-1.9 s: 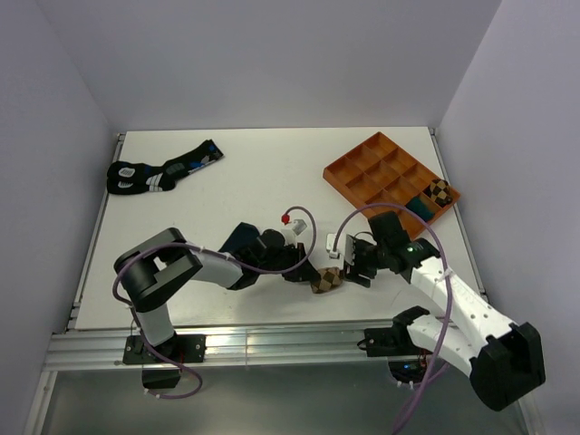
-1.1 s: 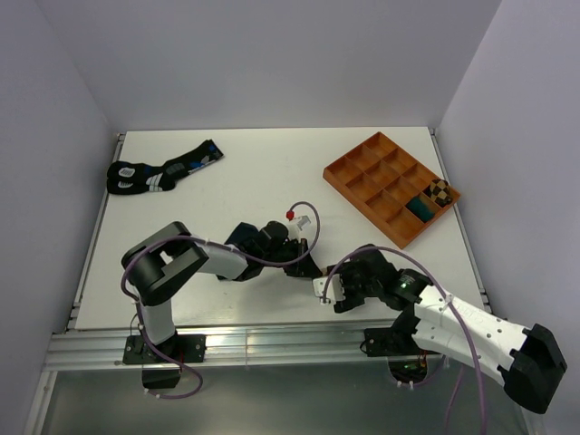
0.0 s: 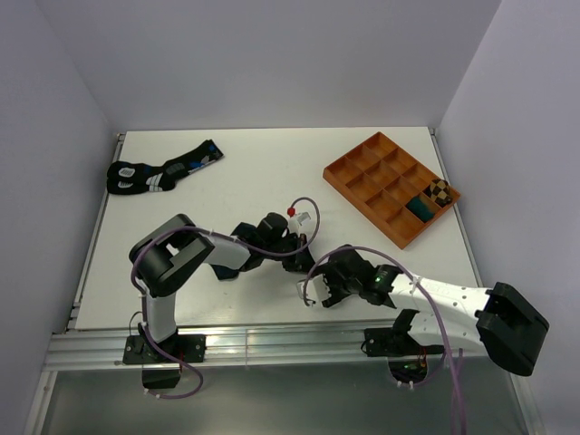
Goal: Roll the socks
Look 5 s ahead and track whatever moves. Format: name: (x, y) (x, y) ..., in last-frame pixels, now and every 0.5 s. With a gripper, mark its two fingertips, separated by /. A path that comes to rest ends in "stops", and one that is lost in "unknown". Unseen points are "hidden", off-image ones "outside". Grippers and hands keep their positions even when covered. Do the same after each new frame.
robot's left gripper: (319, 273)/(319, 273) (316, 271)/(316, 271) (304, 262)/(306, 261) (294, 249)/(296, 248) (287, 236)/(289, 236) (283, 232)/(284, 232) (280, 233)/(282, 233) (279, 233)/(281, 233) (281, 237)/(282, 237) stops
robot's right gripper: (331, 285)/(326, 267) (327, 281)/(324, 268) (319, 276)/(317, 263) (326, 276)/(324, 263) (344, 223)/(349, 211) (400, 196)/(411, 188) (411, 208)/(421, 201) (408, 215)/(419, 208) (406, 221)/(416, 214) stops

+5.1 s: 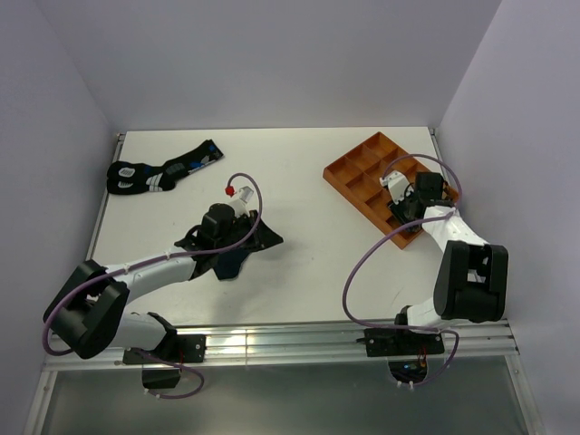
brown argyle sock roll: (406, 223) (405, 224) (404, 224) (403, 224) (403, 224) (402, 228) (403, 233) stops
yellow and black argyle sock roll: (439, 192) (439, 192) (439, 192) hidden hidden hidden hidden hidden hidden hidden (442, 206)
robot's left gripper: (280, 239)/(282, 239) (281, 241)/(283, 240) (282, 239)/(284, 239) (283, 238)/(284, 238) (283, 238)/(284, 238) (283, 238)/(284, 238) (283, 239)/(284, 238) (283, 239)/(285, 239) (284, 238)/(285, 238) (278, 235)/(280, 234) (244, 232)/(245, 231)
robot's right gripper: (405, 225)/(414, 218) (405, 226)/(414, 219) (402, 232)/(410, 224) (400, 234)/(408, 227) (400, 234)/(408, 228) (400, 237)/(409, 231) (400, 243)/(413, 236) (402, 242)/(416, 235) (402, 242)/(417, 234) (408, 229)/(424, 219) (399, 220)/(414, 210)

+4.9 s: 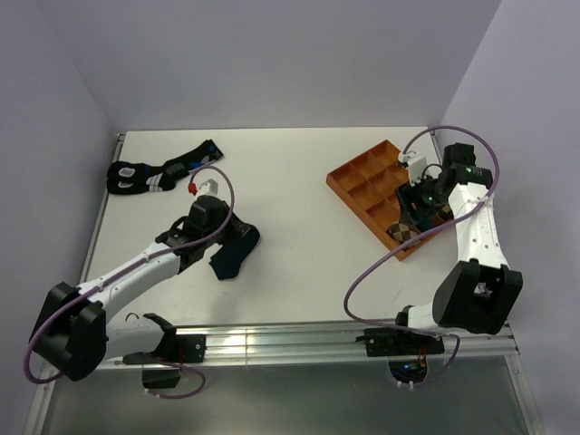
dark navy sock: (235, 251) (252, 249) (283, 247) (283, 249) (282, 251) (282, 251) (282, 251) (282, 251) (283, 254) (287, 262) (289, 266)
robot's left gripper: (245, 228)/(247, 227) (239, 250)/(239, 249) (283, 247)/(283, 246) (279, 243)/(283, 240) (224, 202)/(230, 196) (219, 192)/(225, 187) (216, 194)/(223, 189) (217, 200)/(224, 195) (214, 199)/(221, 194) (219, 220)/(223, 218) (257, 251)/(261, 252)
robot's right gripper: (401, 221)/(417, 210) (378, 224)/(391, 211) (358, 228)/(368, 214) (345, 227)/(356, 213) (300, 245)/(309, 231) (266, 274)/(273, 259) (263, 276)/(271, 261) (264, 277)/(269, 267) (266, 278)/(268, 274) (286, 279)/(286, 276) (292, 287)/(292, 286)

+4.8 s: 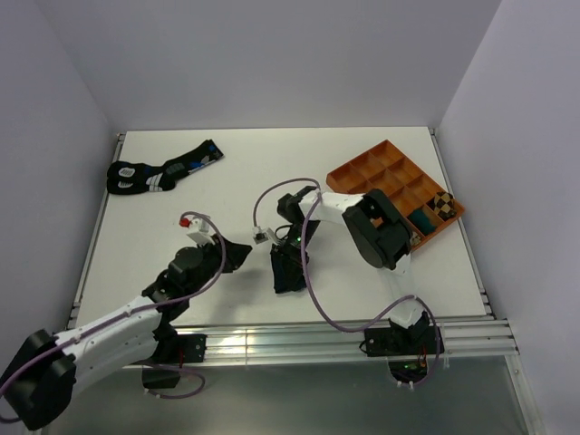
robot's left gripper: (246, 246)/(250, 246) (269, 261)/(274, 263) (279, 268)/(285, 272) (282, 272)/(288, 276) (284, 276)/(287, 278) (290, 277)/(290, 277) (288, 279)/(288, 279) (291, 274)/(291, 274) (290, 277)/(290, 277) stops
robot's right gripper: (290, 288)/(290, 287) (290, 282)/(291, 281) (291, 280)/(291, 279) (290, 277)/(291, 277) (291, 276)/(292, 276) (293, 278)/(295, 276) (294, 260)/(297, 254) (303, 266)/(305, 257) (300, 269)/(302, 257) (297, 273)/(300, 261) (299, 274)/(300, 274)

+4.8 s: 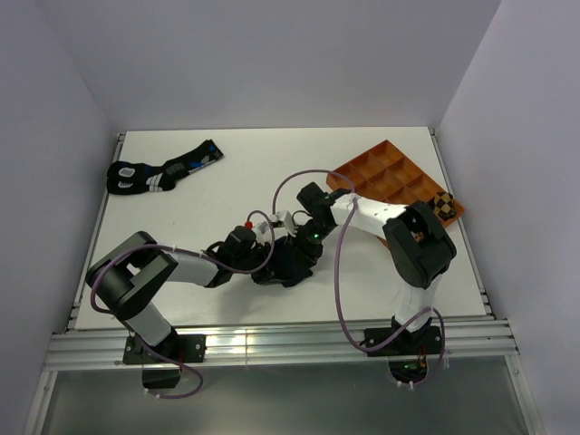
dark navy sock: (292, 261) (291, 262) (291, 262) (294, 263) (296, 264) (302, 264) (305, 265) stops
robot's left gripper: (290, 279)/(290, 279) (287, 279)/(287, 279) (280, 272)/(284, 272) (281, 275)/(287, 278) (287, 273)/(291, 275) (301, 274)/(301, 274) (302, 276)/(302, 276) (298, 281)/(298, 281) (300, 284)/(300, 284) stops
robot's right gripper: (298, 273)/(299, 268) (299, 272)/(299, 272) (300, 274)/(300, 274) (300, 274)/(300, 274) (300, 275)/(300, 275) (302, 267)/(306, 262) (324, 241)/(327, 235) (323, 277)/(323, 263) (315, 292)/(312, 277) (314, 297)/(311, 286) (312, 287)/(312, 286)

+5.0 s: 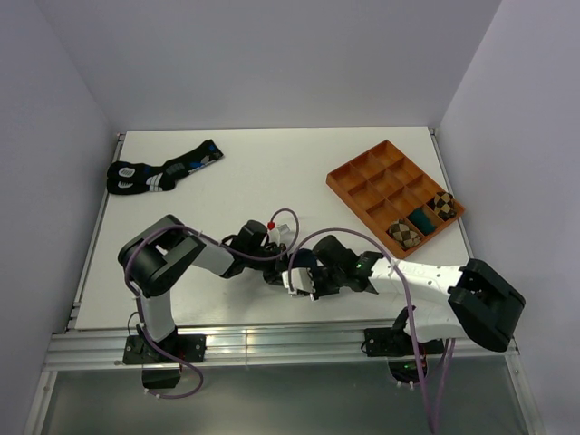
dark navy sock: (304, 269) (307, 274) (310, 273) (311, 273) (313, 273) (320, 274) (319, 274) (310, 278) stops
robot's left gripper: (301, 285)/(301, 285) (287, 276)/(289, 275) (284, 276)/(289, 278) (301, 273)/(308, 279) (308, 282)/(314, 288) (314, 286)/(314, 286) (321, 283)/(321, 283) (309, 291)/(309, 291) stops
robot's right gripper: (312, 287)/(312, 287) (316, 283)/(316, 283) (317, 285)/(317, 285) (319, 286)/(319, 286) (320, 285)/(320, 285) (323, 286)/(323, 286) (329, 282)/(331, 274) (337, 267)/(340, 255) (333, 291)/(330, 275) (323, 302)/(319, 290) (320, 297)/(316, 286)

